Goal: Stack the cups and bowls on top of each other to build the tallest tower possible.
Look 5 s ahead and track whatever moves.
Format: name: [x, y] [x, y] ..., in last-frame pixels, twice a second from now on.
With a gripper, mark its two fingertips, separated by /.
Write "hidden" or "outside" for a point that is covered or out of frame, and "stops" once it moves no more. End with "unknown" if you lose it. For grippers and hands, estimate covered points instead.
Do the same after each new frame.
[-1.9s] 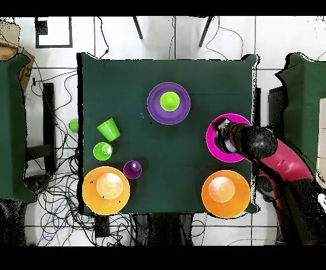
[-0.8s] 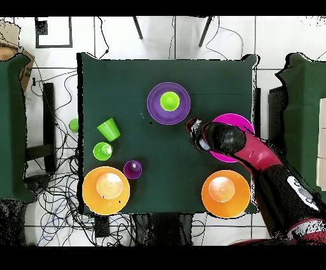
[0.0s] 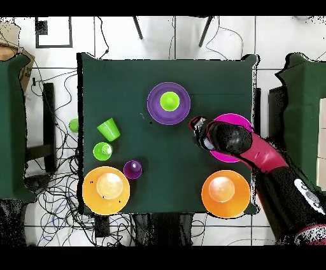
gripper: [193, 123]/[199, 129] [197, 128]/[204, 134] [196, 134]/[203, 141] [190, 143]/[198, 149] [198, 153]/[204, 159] [215, 166]/[221, 172] [206, 172]/[214, 177] [195, 171]/[203, 175] [199, 173]/[207, 177] [212, 176]/[219, 181] [206, 171]/[214, 176]

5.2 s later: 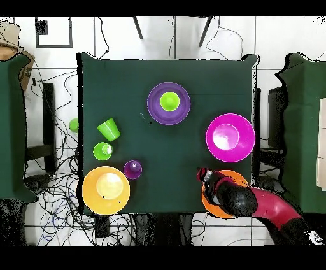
orange bowl: [226, 194] [227, 194] [229, 196] [232, 196] [236, 192] [237, 194] [237, 194] [237, 194] [238, 194] [242, 195] [246, 197]
gripper: [202, 169]/[209, 173] [196, 169]/[203, 173] [203, 170]/[210, 175] [213, 171]/[221, 175] [202, 170]/[210, 173] [203, 171]/[210, 174] [214, 174]/[222, 178] [213, 175]/[221, 179] [204, 176]/[212, 179] [209, 178]/[216, 182] [224, 184]/[231, 189]

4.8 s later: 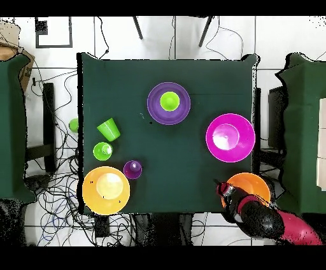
gripper: [218, 181]/[225, 185] [231, 188]/[238, 193] [234, 190]/[242, 195] [234, 187]/[243, 190] [236, 174]/[244, 177] [234, 167]/[243, 169] [236, 166]/[245, 168] [229, 165]/[239, 168] [211, 165]/[221, 166] [205, 166]/[214, 167] [213, 169]/[222, 171]

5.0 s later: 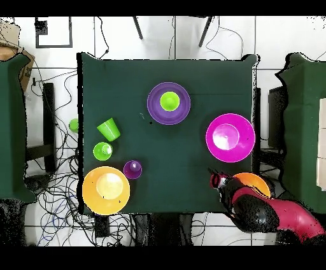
gripper: [213, 169]/[222, 171] [221, 171]/[230, 174] [212, 171]/[221, 173] [203, 173]/[212, 174] [210, 173]/[218, 175] [221, 173]/[230, 176] [210, 170]/[220, 172] [209, 164]/[217, 166] [232, 177]/[240, 180] [233, 178]/[241, 182] [219, 164]/[227, 167]

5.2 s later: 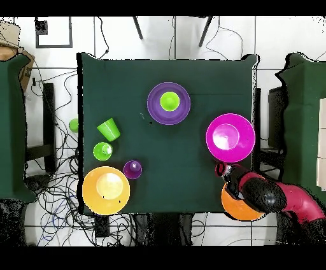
gripper: [215, 160]/[223, 163] [212, 158]/[220, 161] [219, 158]/[226, 160] [228, 157]/[237, 159] [219, 148]/[229, 149] [212, 149]/[222, 149] [220, 149]/[229, 151] [232, 154]/[241, 158] [227, 155]/[236, 158] [228, 161]/[237, 164] [239, 174]/[249, 179]

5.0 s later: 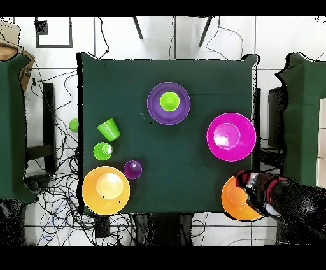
gripper: [239, 175]/[249, 179] [223, 171]/[233, 175] [208, 172]/[218, 175] [215, 176]/[225, 180] [215, 180]/[224, 184] [211, 185]/[220, 188] [216, 188]/[225, 191] [229, 193]/[239, 197] [238, 189]/[249, 193] [236, 172]/[246, 175] [227, 168]/[237, 171]

